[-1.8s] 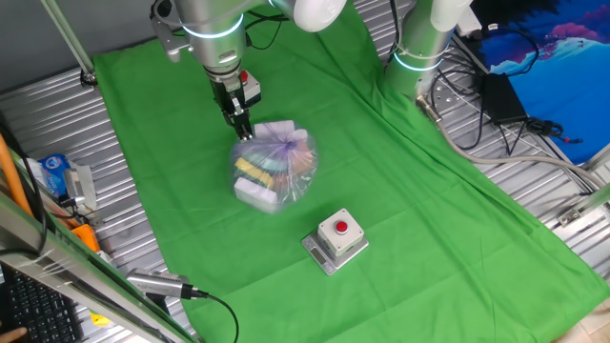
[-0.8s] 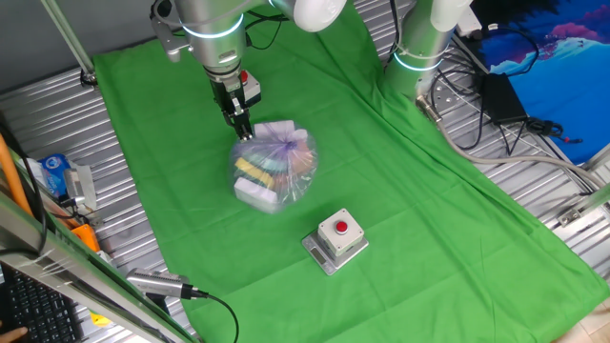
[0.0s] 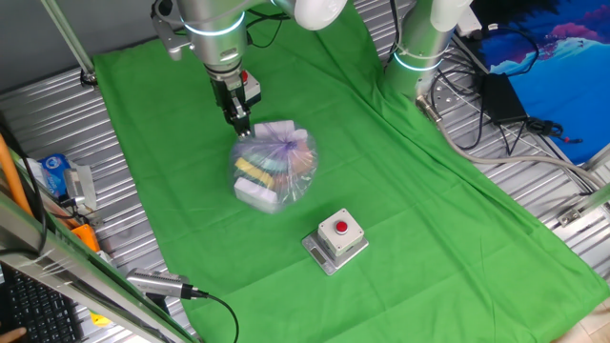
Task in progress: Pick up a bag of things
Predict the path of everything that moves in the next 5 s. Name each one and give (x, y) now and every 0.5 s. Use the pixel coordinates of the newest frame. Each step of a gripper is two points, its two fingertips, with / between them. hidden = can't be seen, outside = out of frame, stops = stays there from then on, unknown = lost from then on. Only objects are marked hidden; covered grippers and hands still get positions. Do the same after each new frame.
gripper: (243, 137)/(230, 115) (238, 131)/(234, 124) stops

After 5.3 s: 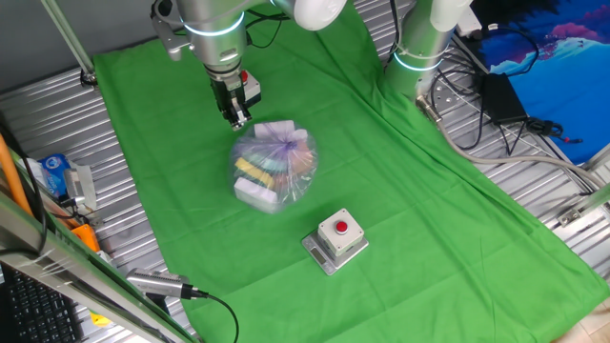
gripper: (236, 127)/(236, 127) (236, 127)/(236, 127) (237, 127)/(237, 127) (236, 127)/(236, 127) (237, 127)/(237, 127) (237, 127)/(237, 127) (240, 130)/(240, 130) (274, 137)/(274, 137) (288, 140)/(288, 140) stops

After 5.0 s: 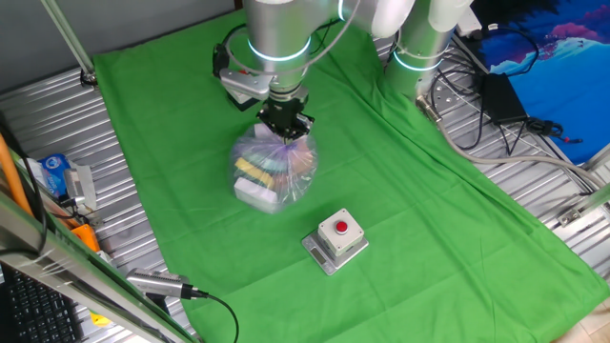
gripper: (287, 141)/(287, 141) (288, 141)/(288, 141) (303, 142)/(298, 140) (311, 146)/(293, 140) (310, 148)/(286, 143) (306, 147)/(283, 143) (306, 147)/(282, 142) (298, 146)/(289, 144) (291, 146)/(290, 146) (287, 142)/(286, 142) (287, 127)/(286, 127)

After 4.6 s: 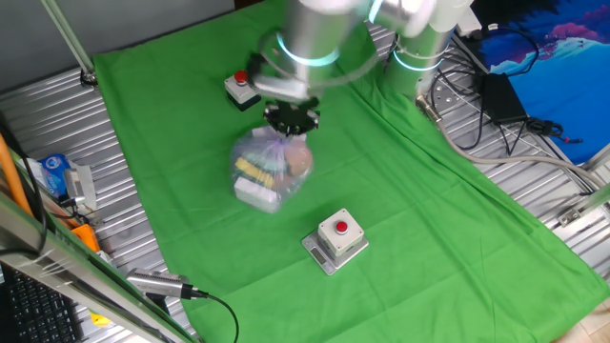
translucent purple plastic bag of items: (271, 168) (279, 156) (287, 145) (294, 138) (306, 134) (311, 128) (316, 124) stops
gripper: (287, 140)/(286, 140) (288, 123)/(287, 123) (297, 106)/(296, 106) (311, 90)/(310, 90) (324, 80)/(323, 79) (330, 77)/(329, 77) (335, 71)/(334, 71) stops

